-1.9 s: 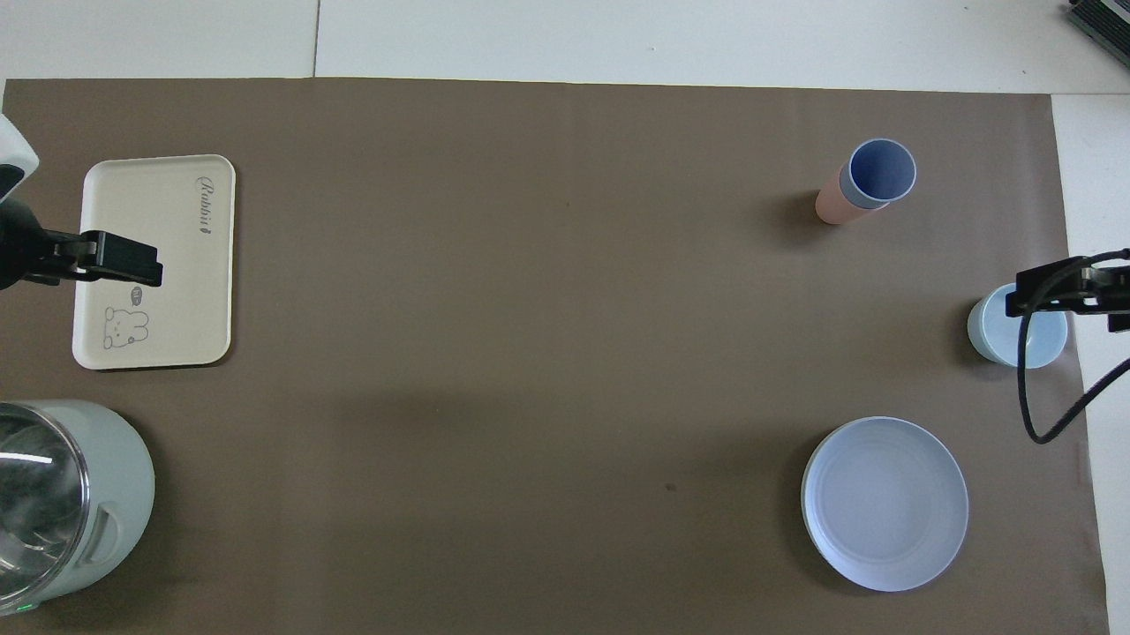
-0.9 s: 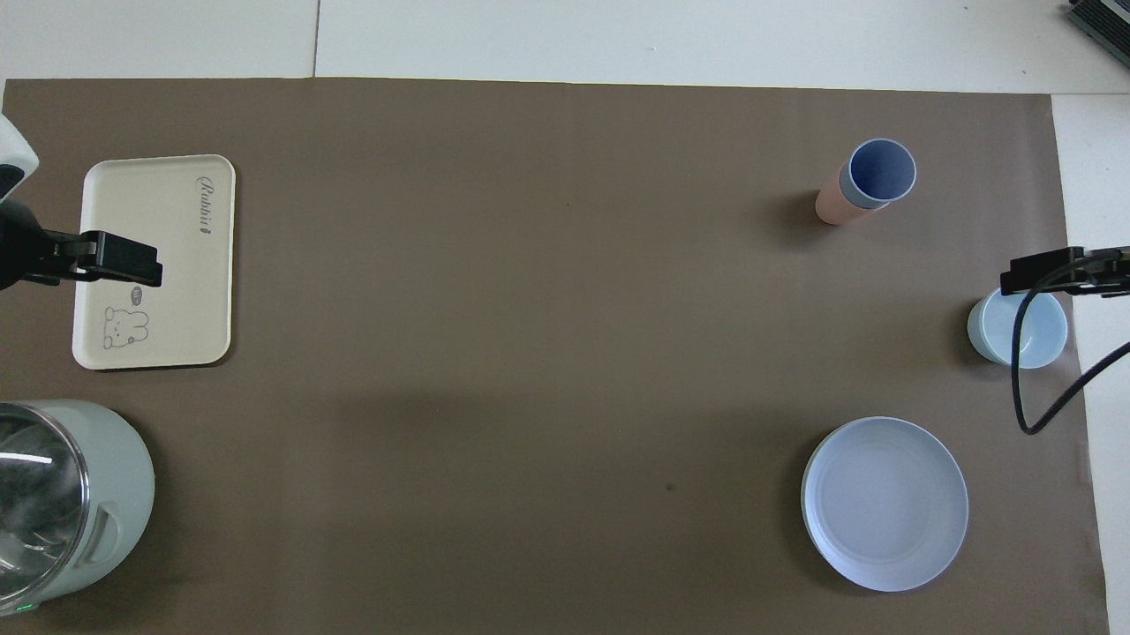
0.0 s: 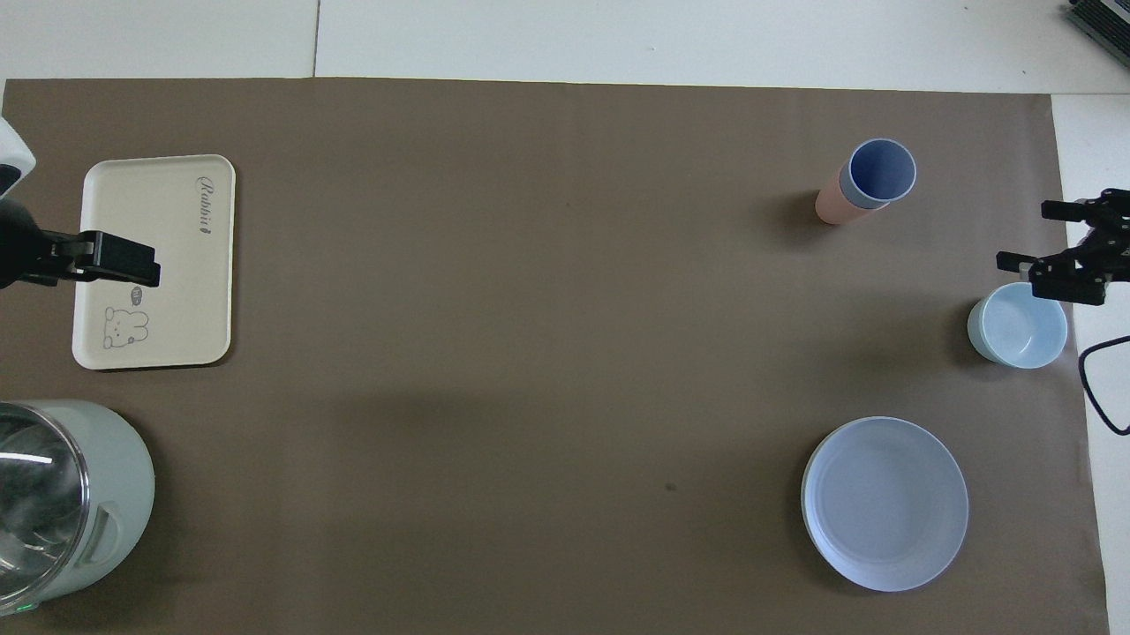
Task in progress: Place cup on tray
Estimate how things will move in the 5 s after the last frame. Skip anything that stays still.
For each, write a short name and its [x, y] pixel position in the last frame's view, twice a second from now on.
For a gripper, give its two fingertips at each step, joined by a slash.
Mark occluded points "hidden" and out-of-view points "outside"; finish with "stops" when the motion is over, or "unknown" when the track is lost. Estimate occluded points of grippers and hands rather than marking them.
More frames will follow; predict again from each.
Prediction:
blue cup: [867, 180] [867, 180] [867, 180] [867, 180] [870, 175] [866, 178] [861, 177] [857, 164] [839, 155] [782, 196] [725, 231]
pink cup: [853, 192] [853, 192] [853, 192] [853, 192] [853, 189] [850, 190] [845, 189] [844, 181] [840, 178] [805, 219] [757, 254]
robot's left gripper: [149, 274]/[52, 274] [146, 274]/[49, 275] [146, 274]/[49, 275] [146, 275]/[49, 275] [147, 277]/[50, 277] [146, 277]/[49, 278] [149, 277]/[52, 277] [163, 278]/[66, 276] [214, 277]/[130, 281] [422, 254]/[356, 278] [556, 202]/[510, 241]
robot's right gripper: [1044, 209]/[1000, 256] [999, 199]/[962, 246] [976, 186]/[938, 230] [905, 171]/[868, 212] [893, 165]/[855, 207] [877, 165]/[840, 207] [859, 164]/[826, 200] [863, 151]/[828, 191] [853, 145]/[813, 192] [809, 182]/[768, 239] [763, 214]/[726, 277]

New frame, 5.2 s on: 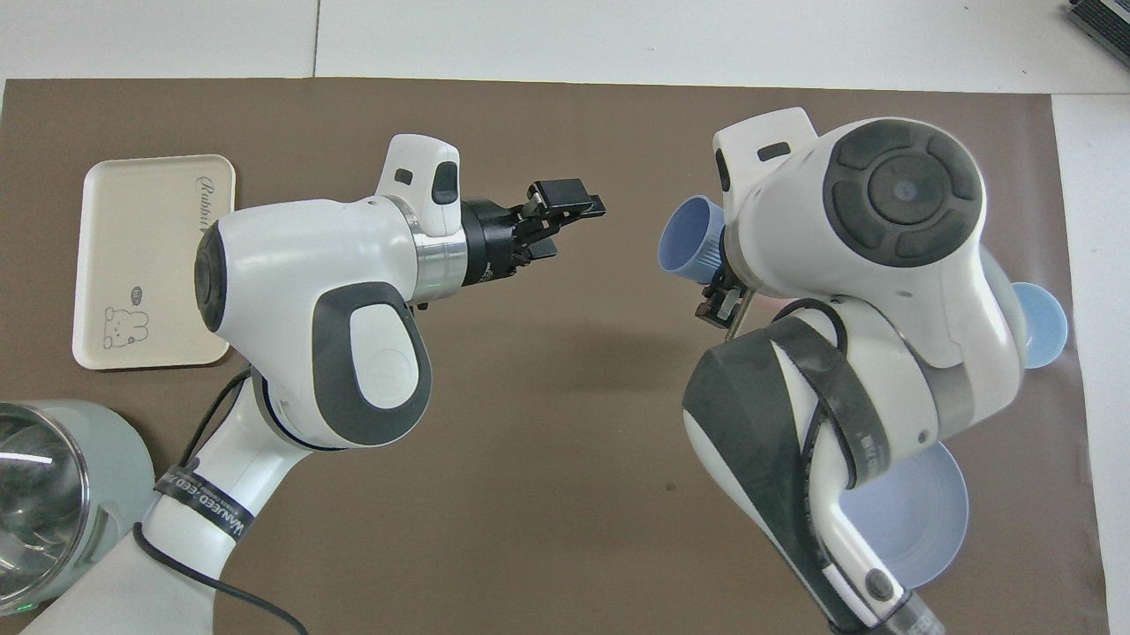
blue cup: [703, 243] [682, 258] [682, 258] [681, 257] [660, 232] [547, 189] [359, 153] [193, 181] [88, 211] [100, 225] [108, 234]
pink cup: [734, 266] hidden hidden hidden hidden [715, 279] [744, 243] [805, 175] [848, 134] [855, 149] [857, 166]
robot's left gripper: [593, 200]/[549, 240] [659, 247]/[618, 275] [660, 269]/[651, 274] [656, 265]/[651, 268] [627, 232]/[622, 235] [508, 185]/[504, 188] [313, 148]/[308, 150] [93, 169]/[89, 170] [36, 214]/[31, 214] [58, 235]/[54, 236] [61, 225]/[47, 228]
robot's right gripper: [750, 224]/[715, 289] [726, 235]/[694, 300] [729, 237]/[698, 302] [729, 239]/[698, 304] [731, 235]/[699, 300] [731, 235]/[699, 300] [766, 202]/[727, 265] [830, 133]/[780, 183] [875, 97]/[827, 129] [890, 126]/[846, 155] [875, 154]/[832, 185]

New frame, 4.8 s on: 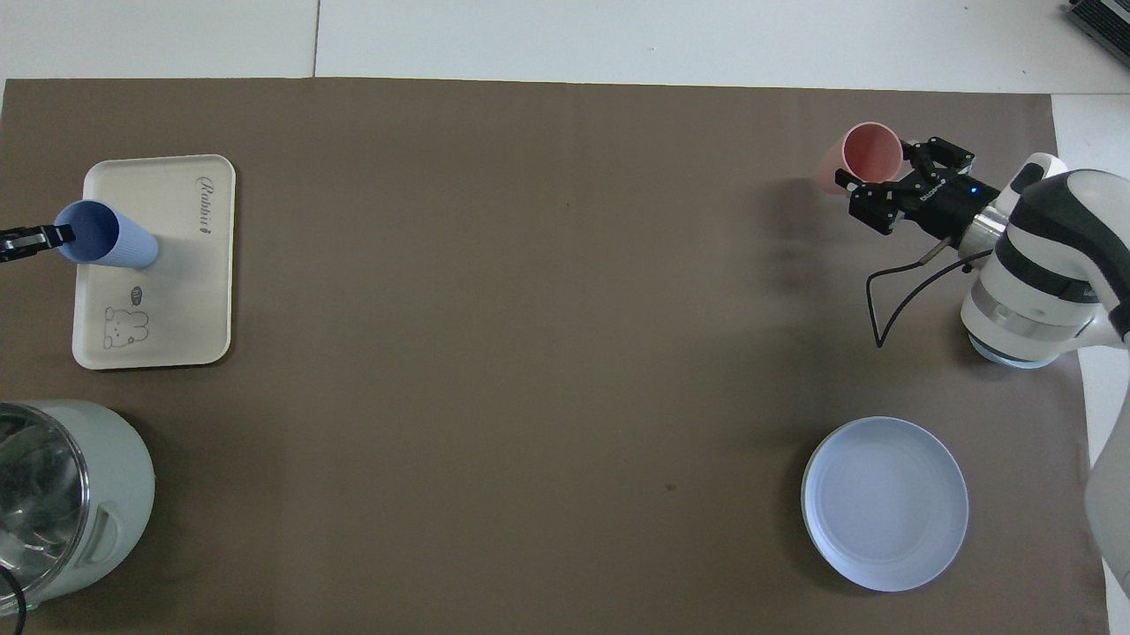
pink cup: [860, 159] [851, 182] [847, 192] stops
robot's left gripper: [62, 232]/[56, 233] [69, 208]/[22, 217] [49, 209]/outside [104, 249]/[25, 235] [79, 272]/outside [107, 252]/[9, 244] [127, 262]/[33, 254] [128, 264]/[35, 257] [131, 274]/[37, 266] [137, 274]/[44, 265] [150, 271]/[57, 261]
robot's right gripper: [881, 141]/[837, 173] [869, 172]/[827, 202] [875, 171]/[826, 206] [907, 152]/[849, 189] [935, 144]/[877, 194] [976, 160]/[915, 214] [1039, 223]/[955, 250] [1104, 294]/[1005, 298] [1093, 310]/[995, 307] [1084, 308]/[987, 306] [1079, 297]/[982, 295]

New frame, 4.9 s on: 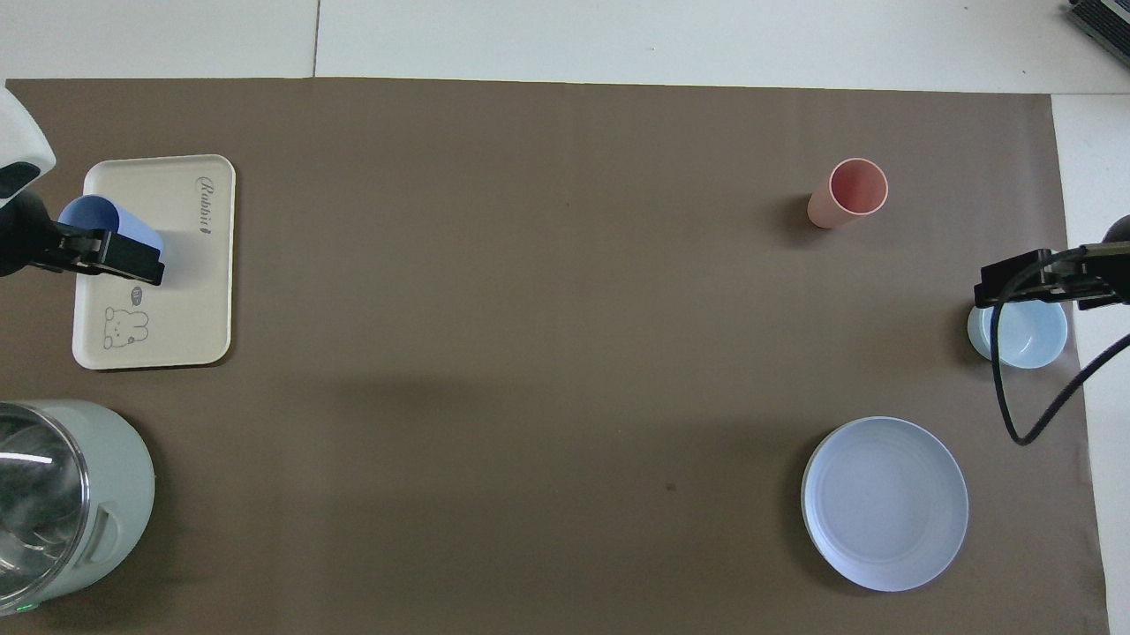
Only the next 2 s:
robot's left gripper: [152, 273]/[60, 262] [142, 259]/[47, 259] [128, 254]/[32, 257] [143, 255]/[48, 257] [138, 255]/[43, 257]

